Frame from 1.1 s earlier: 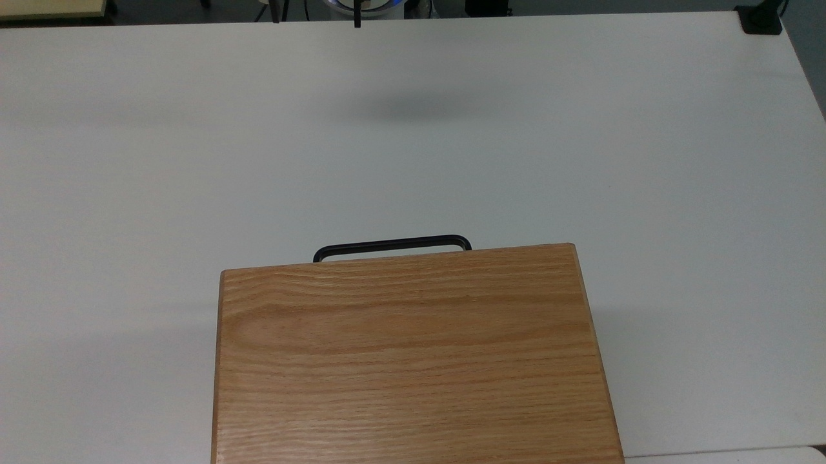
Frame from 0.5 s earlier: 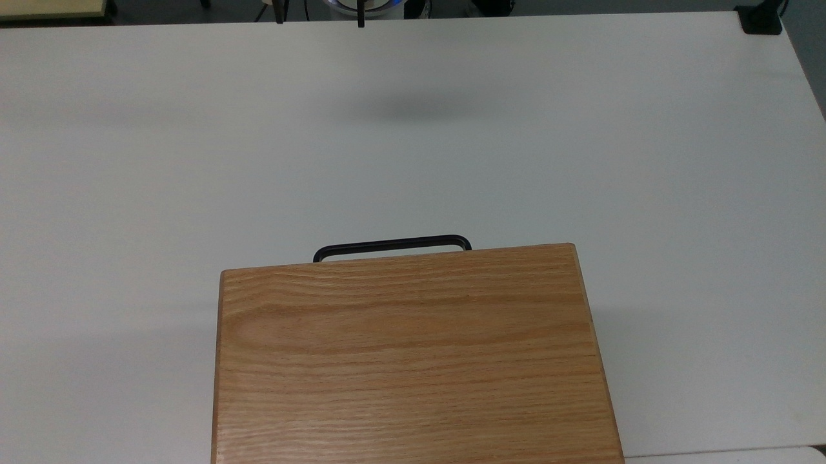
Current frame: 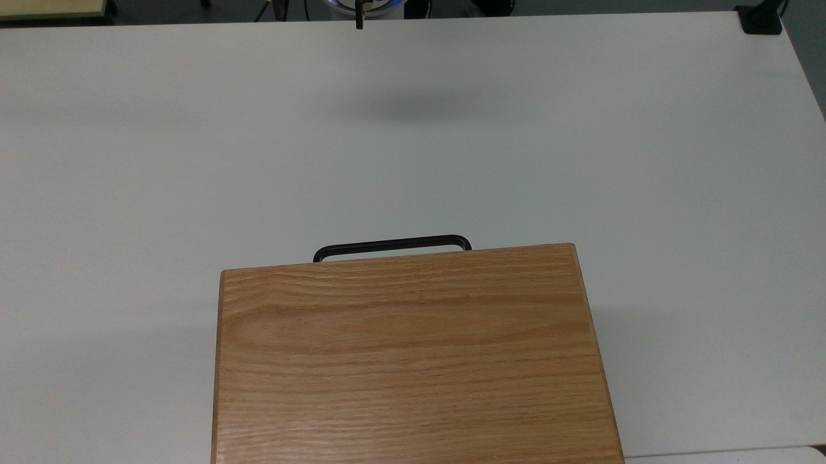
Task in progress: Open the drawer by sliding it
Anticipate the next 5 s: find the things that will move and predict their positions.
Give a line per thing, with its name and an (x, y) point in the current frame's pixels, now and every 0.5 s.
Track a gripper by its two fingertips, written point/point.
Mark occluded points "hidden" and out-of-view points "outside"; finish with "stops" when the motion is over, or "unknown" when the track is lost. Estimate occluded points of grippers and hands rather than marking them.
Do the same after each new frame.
wooden drawer with black handle: (405, 358) (405, 358) (405, 358) (405, 358) (405, 358) (405, 358) (405, 358) (405, 354) (402, 335) (398, 295) (394, 264)
gripper: (287, 13)/(359, 21) (292, 7)/(353, 35) (290, 49)/(307, 87) (307, 129)/(308, 158) (334, 189)/(332, 217) (357, 214)/(358, 240) (372, 238)/(372, 257) (377, 249)/(377, 255) (374, 228)/(375, 235) (370, 185)/(372, 192) (367, 153)/(370, 160)

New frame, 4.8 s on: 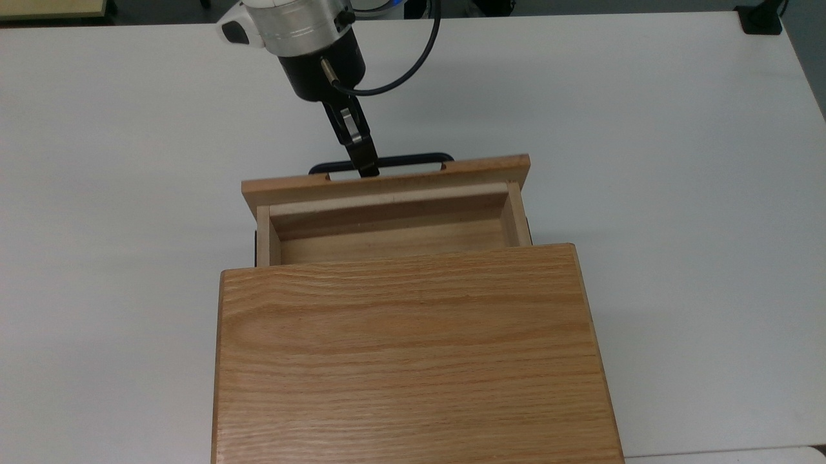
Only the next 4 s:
wooden drawer with black handle: (395, 272) (392, 251) (388, 231) (383, 206) (380, 191) (379, 185) stops
gripper: (368, 164)/(371, 171) (366, 148)/(369, 155) (359, 127)/(363, 134) (352, 103)/(356, 110) (339, 78)/(352, 95) (314, 47)/(349, 89) (298, 14)/(335, 54) outside/(344, 9) outside

